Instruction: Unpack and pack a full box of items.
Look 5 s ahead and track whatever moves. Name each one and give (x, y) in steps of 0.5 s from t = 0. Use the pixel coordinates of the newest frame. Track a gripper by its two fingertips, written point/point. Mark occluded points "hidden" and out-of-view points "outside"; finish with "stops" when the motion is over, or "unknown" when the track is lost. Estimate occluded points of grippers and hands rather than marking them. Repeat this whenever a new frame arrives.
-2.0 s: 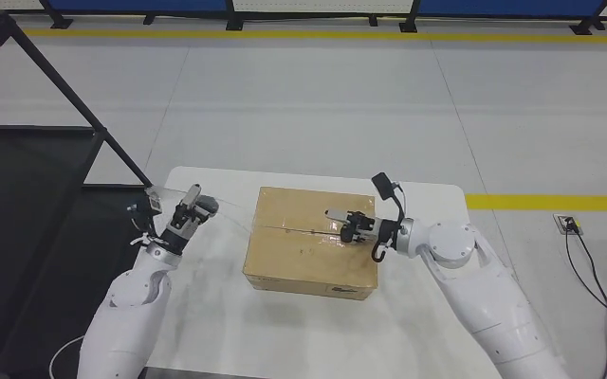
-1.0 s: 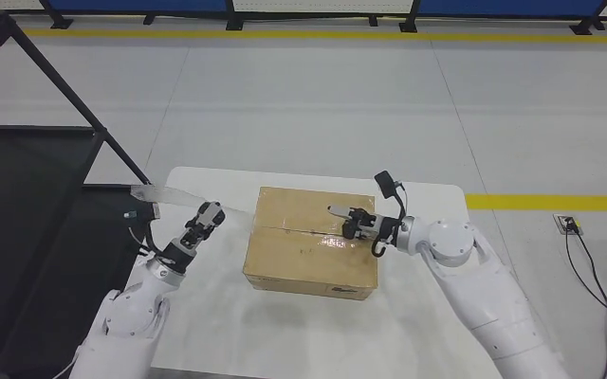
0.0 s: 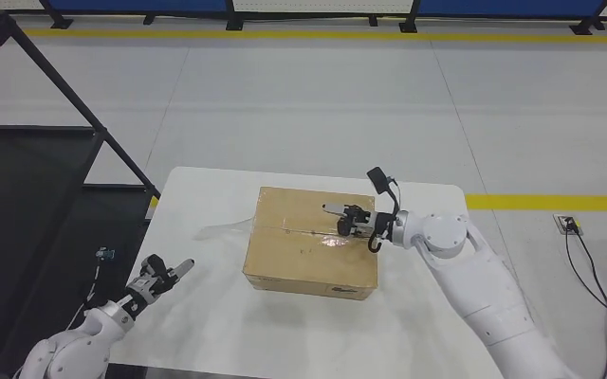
clear tape strip: (224, 230) (224, 230) (225, 230) (226, 230) (226, 227) (221, 210) (211, 203) (197, 203) (197, 205) (215, 219) (228, 228)
robot's left gripper: (157, 260)/(194, 262) (188, 237)/(207, 217) (201, 242)/(220, 220) (227, 238)/(226, 199) (238, 228)/(226, 188) (234, 205)/(214, 173) (212, 196)/(197, 171) (196, 198)/(189, 181) (193, 203)/(193, 185) (215, 225)/(219, 199) (227, 242)/(234, 214)

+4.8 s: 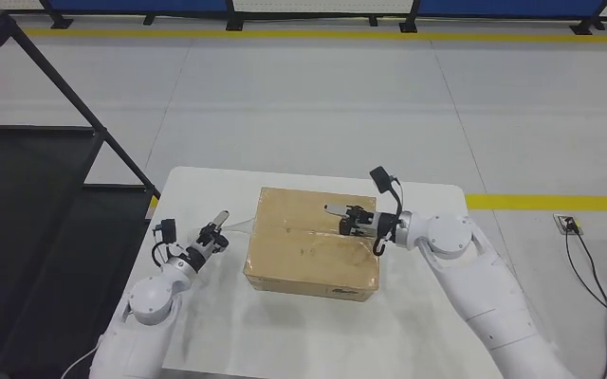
clear tape strip: (226, 228) (230, 228) (230, 223) (224, 215) (220, 212) (218, 211) (225, 207) (240, 206) (253, 212) (266, 218) (279, 223)
robot's left gripper: (220, 238)/(226, 210) (233, 243)/(240, 213) (238, 228)/(234, 192) (228, 210)/(219, 183) (222, 209)/(215, 185) (219, 203)/(215, 183) (223, 194)/(227, 182) (248, 199)/(265, 198) (265, 204)/(290, 204) (281, 209)/(311, 211) (302, 214)/(334, 218)
robot's right gripper: (326, 206)/(342, 224) (324, 204)/(341, 222) (325, 205)/(343, 222) (324, 211)/(339, 224) (349, 213)/(352, 215) (330, 218)/(348, 236) (331, 216)/(348, 234) (336, 215)/(350, 232) (364, 209)/(367, 221) (378, 214)/(378, 227) (384, 216)/(383, 230)

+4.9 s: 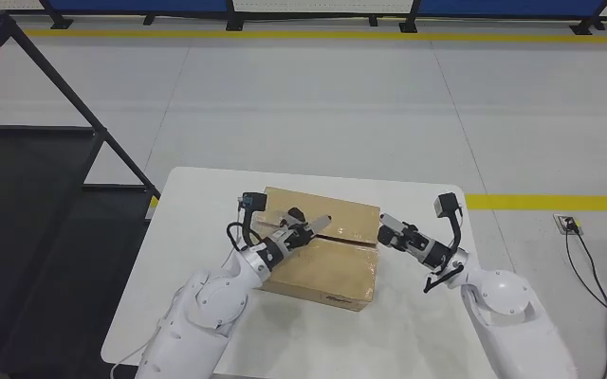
clear tape strip: (276, 223) (289, 226) (302, 230) (304, 233) stops
robot's left gripper: (298, 214)/(330, 218) (316, 215)/(349, 219) (324, 214)/(358, 217) (292, 198)/(301, 200) (205, 215)/(213, 204) (205, 218)/(211, 205) (209, 219)/(217, 205) (212, 218)/(221, 204) (217, 227)/(229, 210) (231, 239)/(250, 221) (227, 239)/(249, 220)
robot's right gripper: (382, 216)/(382, 229) (391, 219)/(389, 232) (402, 222)/(397, 233) (379, 213)/(376, 219) (336, 195)/(337, 212) (321, 218)/(321, 219) (324, 234)/(324, 234) (332, 239)/(333, 239) (326, 235)/(327, 236) (305, 233)/(305, 233) (297, 231)/(297, 231)

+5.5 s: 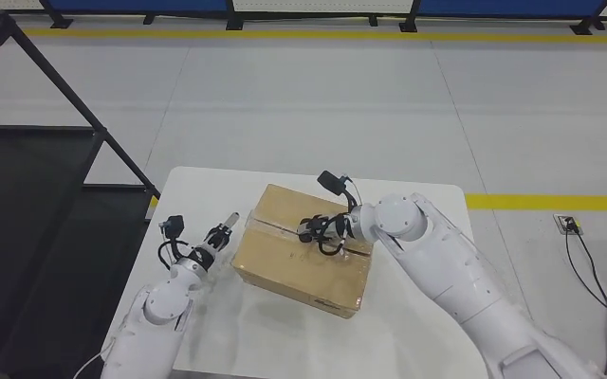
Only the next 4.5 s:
brown cardboard box: (305, 250) (315, 253) (331, 259) (335, 259) (335, 259) (335, 259) (335, 259) (341, 261) stops
clear tape strip: (303, 237) (312, 240) (327, 247) (331, 248) (331, 248) (331, 249) (331, 250) (339, 253) stops
robot's left gripper: (220, 234)/(237, 213) (233, 244)/(259, 229) (246, 250)/(274, 241) (245, 248)/(273, 239) (238, 239)/(265, 228) (239, 237)/(266, 227) (238, 234)/(265, 224) (236, 232)/(262, 221) (235, 232)/(261, 221) (225, 224)/(250, 211)
robot's right gripper: (296, 230)/(297, 230) (296, 228)/(297, 228) (289, 234)/(290, 234) (273, 237)/(273, 237) (290, 246)/(291, 246) (318, 246)/(319, 246) (344, 250)/(344, 250) (362, 253)/(362, 254) (377, 257)/(377, 257) (410, 242)/(410, 242)

